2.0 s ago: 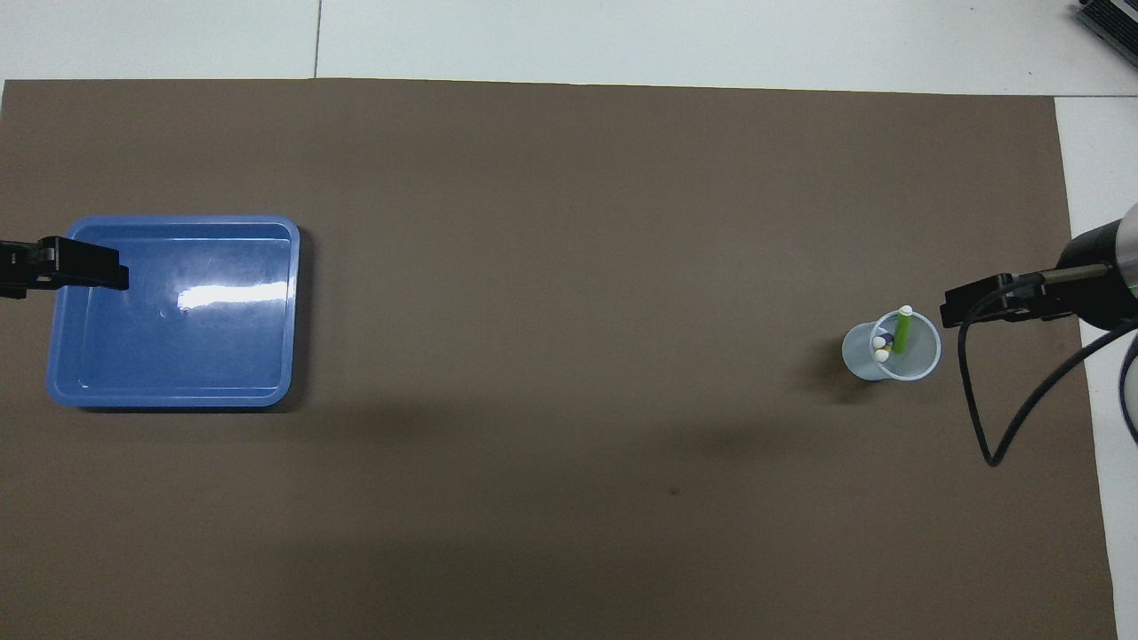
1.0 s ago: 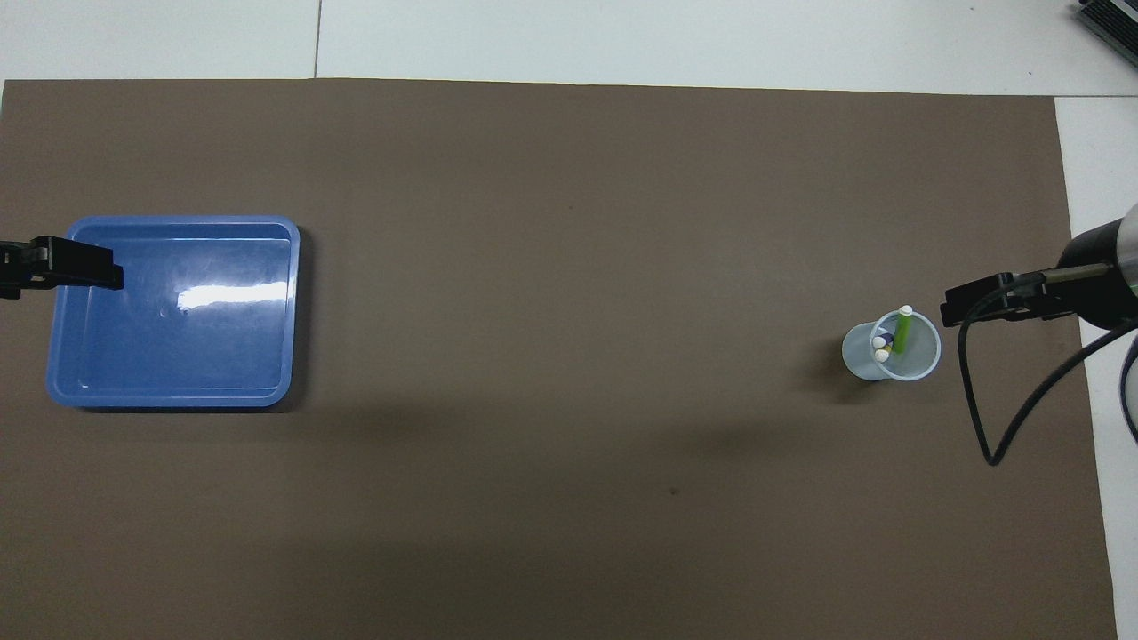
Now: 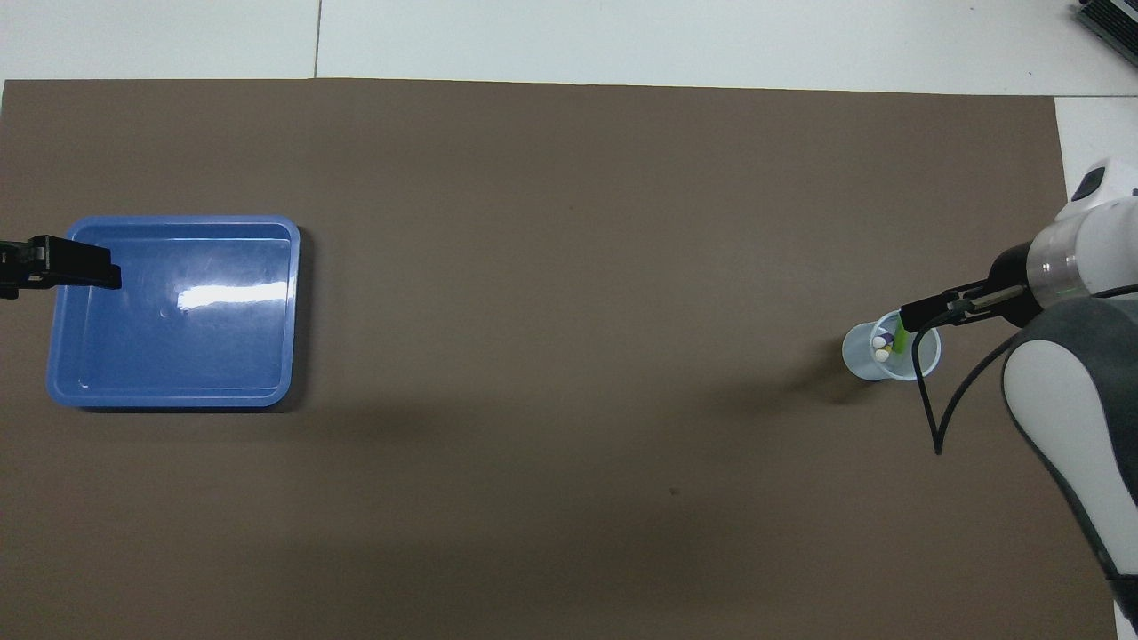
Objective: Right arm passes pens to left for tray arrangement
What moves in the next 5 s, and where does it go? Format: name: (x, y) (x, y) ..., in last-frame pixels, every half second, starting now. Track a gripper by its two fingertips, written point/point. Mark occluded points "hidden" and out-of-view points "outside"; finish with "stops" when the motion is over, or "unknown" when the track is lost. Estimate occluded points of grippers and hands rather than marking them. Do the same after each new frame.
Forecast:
green pen: (902, 332) (902, 332) (902, 332) (902, 332) (902, 332) (898, 334) (902, 338) (925, 327) (854, 324) (733, 318) (602, 297)
yellow pen: (880, 356) (880, 356) (880, 356) (880, 356) (880, 356) (884, 357) (903, 366) (903, 366) (903, 366) hidden hidden
robot's left gripper: (109, 276)/(11, 286) (108, 276)/(10, 286) (105, 276)/(7, 286) (105, 276)/(7, 286) (105, 275)/(8, 286) (115, 276)/(20, 288) (131, 286)/(40, 300) (180, 293)/(101, 321) (252, 302)/(192, 343) (296, 279)/(255, 339) (344, 246)/(329, 325)
robot's right gripper: (984, 300)/(907, 319) (978, 287)/(911, 305) (948, 288)/(900, 302) (926, 296)/(881, 310) (913, 304)/(878, 315) (903, 311)/(889, 315) (907, 314)/(896, 319) (931, 293)/(919, 300) (889, 271)/(875, 279) (759, 279)/(744, 277) (632, 275)/(620, 265)

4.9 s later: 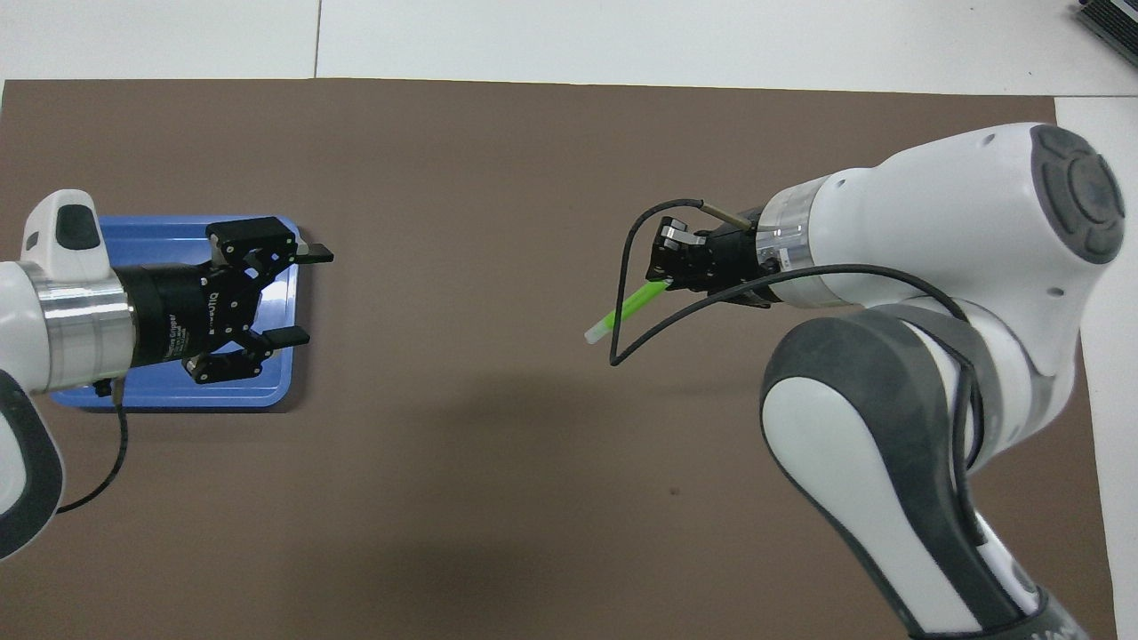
green pen: (629, 309) (523, 261) (472, 245) (458, 239) (457, 238) (457, 238) (457, 239) (457, 240) (460, 243) (439, 252) (387, 284)
robot's left gripper: (325, 252)/(304, 328) (369, 226)/(374, 312) (422, 222)/(441, 302) (451, 239)/(470, 314) (440, 222)/(463, 295) (450, 220)/(468, 278) (454, 222)/(465, 258) (456, 227)/(461, 242) (457, 228)/(462, 243) (451, 239)/(455, 254) (388, 265)/(385, 279)
robot's right gripper: (662, 279)/(649, 271) (569, 252)/(563, 236) (515, 249)/(511, 233) (498, 245)/(495, 228) (499, 245)/(495, 228) (499, 245)/(495, 228) (500, 246)/(496, 229) (501, 246)/(497, 230) (502, 247)/(498, 228) (609, 292)/(565, 229) (798, 309)/(722, 309)

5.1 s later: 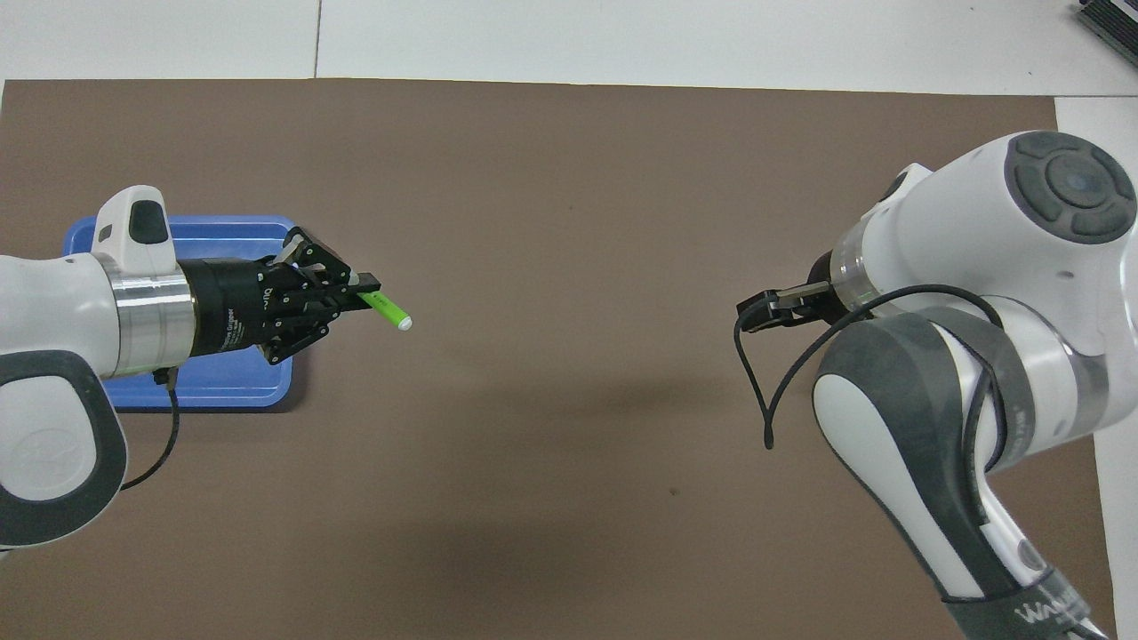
green pen: (370, 297) (305, 329) (248, 335) (220, 333) (219, 320) (228, 317) (237, 325) (242, 332) stops
yellow pen: hidden hidden (903, 366) (903, 366) (905, 366) (907, 364) (907, 363) (907, 360) (906, 357) (903, 351) (900, 343)
robot's left gripper: (370, 282)/(365, 294) (290, 326)/(279, 334) (248, 339)/(236, 342) (226, 336)/(214, 338) (227, 322)/(215, 324) (238, 316)/(227, 317) (247, 330)/(236, 332) (249, 335)/(238, 336) (255, 323)/(211, 332) (240, 295)/(192, 309) (235, 274)/(185, 295)
robot's right gripper: (832, 311)/(756, 324) (933, 327)/(868, 357) (959, 349)/(906, 384) (950, 360)/(907, 388) (950, 362)/(914, 385) (947, 366)/(915, 381) (943, 369)/(917, 380) (933, 373)/(920, 379) (931, 375)/(920, 380) (931, 363)/(920, 369) (931, 334)/(919, 340)

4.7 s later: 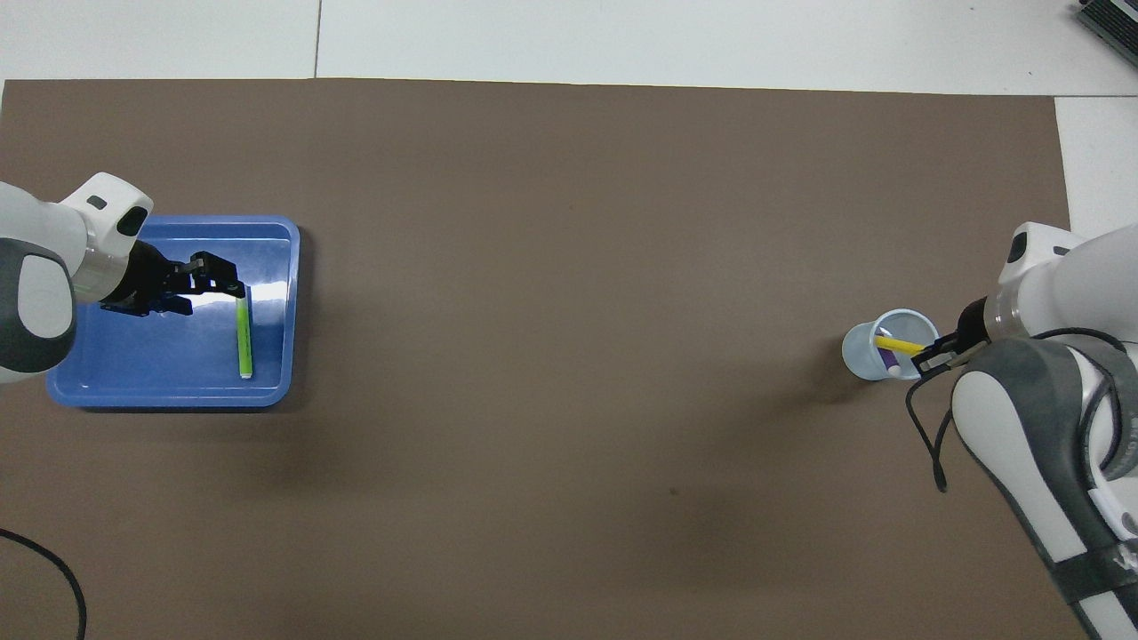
yellow pen: (902, 347) (899, 341) (896, 336) (877, 332) (775, 322) (663, 295) (578, 274) (513, 276) (478, 288) stops
robot's left gripper: (238, 289)/(189, 305) (236, 267)/(185, 289) (245, 242)/(193, 276) (254, 237)/(206, 279) (255, 233)/(211, 287) (284, 212)/(256, 284) (332, 203)/(330, 278) (375, 189)/(392, 264) (413, 195)/(439, 269) (445, 224)/(471, 293) (449, 231)/(478, 307)
robot's right gripper: (931, 354)/(919, 360) (925, 325)/(914, 331) (917, 325)/(906, 332) (912, 317)/(900, 325) (817, 307)/(804, 308) (696, 296)/(682, 292) (614, 281)/(605, 269) (537, 293)/(530, 280) (511, 304)/(504, 291) stops

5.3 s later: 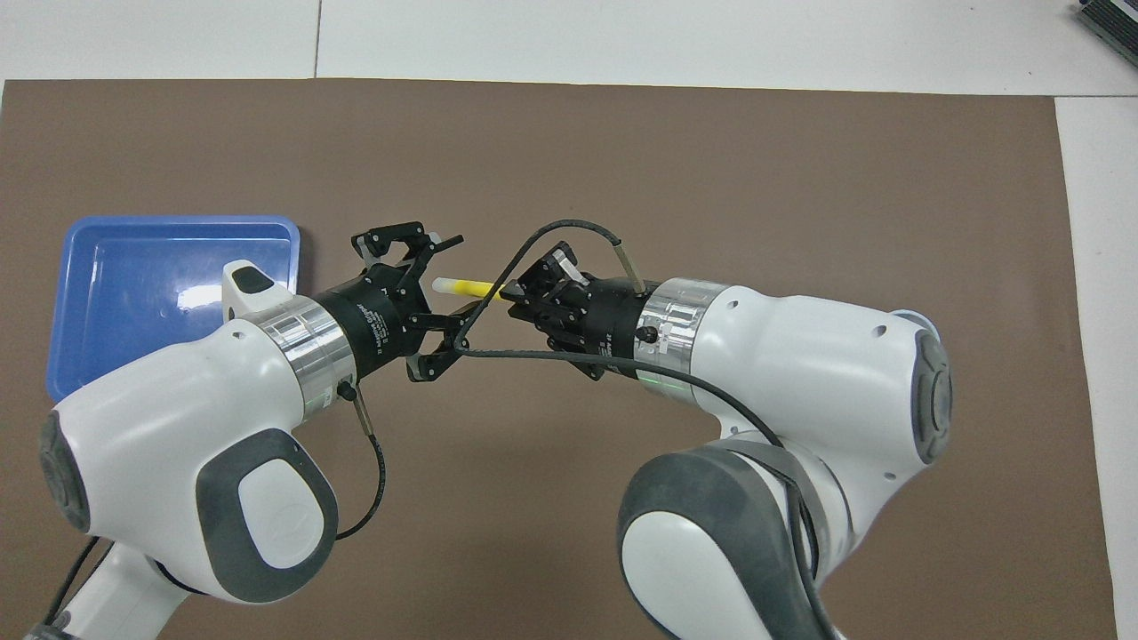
yellow pen: (480, 290) (480, 290) (480, 290) (480, 289) (480, 284) (478, 284) (448, 287) (369, 301) (280, 337) (204, 351) (178, 346)
robot's left gripper: (455, 238)/(478, 297) (452, 234)/(478, 298) (460, 237)/(487, 303) (474, 251)/(490, 291) (485, 268)/(491, 285) (481, 267)/(488, 283) (454, 271)/(457, 287) (373, 285)/(371, 301) (286, 324)/(278, 335) (212, 344)/(200, 350) (183, 342)/(171, 347)
robot's right gripper: (514, 306)/(507, 292) (514, 306)/(507, 292) (514, 306)/(507, 292) (514, 304)/(507, 290) (517, 299)/(510, 285) (522, 310)/(505, 274) (582, 339)/(535, 277) (730, 355)/(659, 340) (868, 347)/(800, 368) (922, 349)/(868, 378) (920, 358)/(872, 384)

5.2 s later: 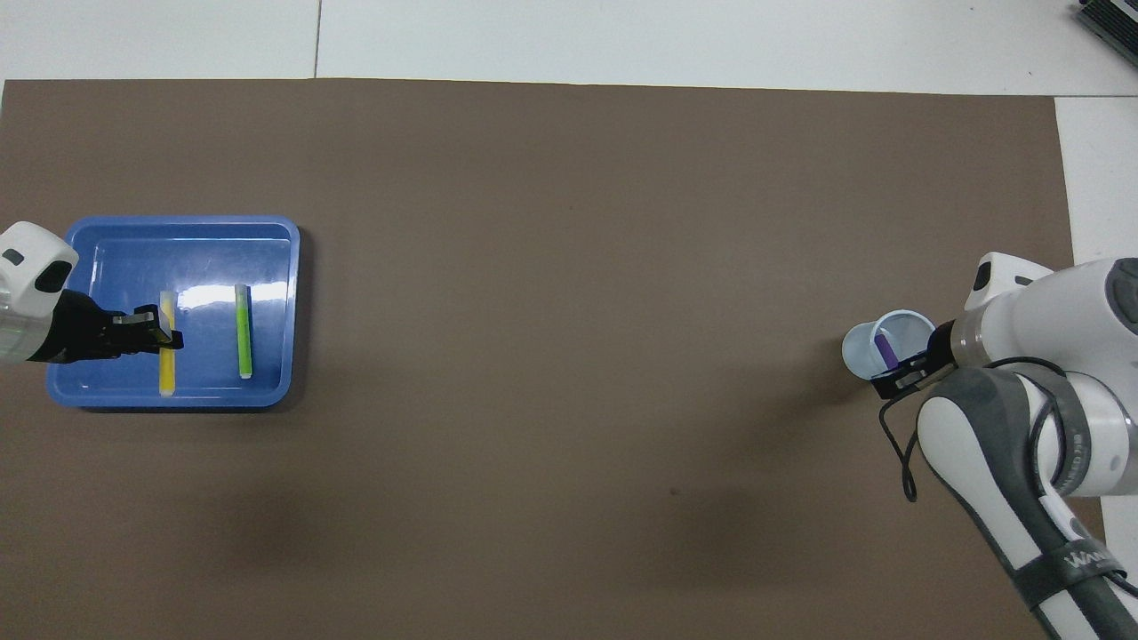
purple pen: (887, 354) (887, 354) (889, 352) (893, 351) (899, 347) (908, 340) (916, 329) (915, 320) (906, 324) (880, 326) (830, 329)
robot's left gripper: (176, 339)/(164, 343) (178, 328)/(166, 331) (179, 330)/(167, 332) (183, 329)/(171, 331) (187, 323)/(159, 325) (191, 308)/(143, 315) (180, 281)/(132, 295) (212, 238)/(167, 269) (229, 214)/(192, 259) (222, 195)/(194, 254) (225, 172)/(213, 244)
robot's right gripper: (921, 361)/(878, 383) (918, 363)/(881, 382) (911, 364)/(886, 376) (915, 365)/(902, 371) (926, 360)/(914, 368) (934, 350)/(923, 359) (943, 326)/(932, 335) (936, 297)/(924, 306) (931, 309)/(919, 318) (909, 301)/(896, 310) (822, 306)/(808, 309)

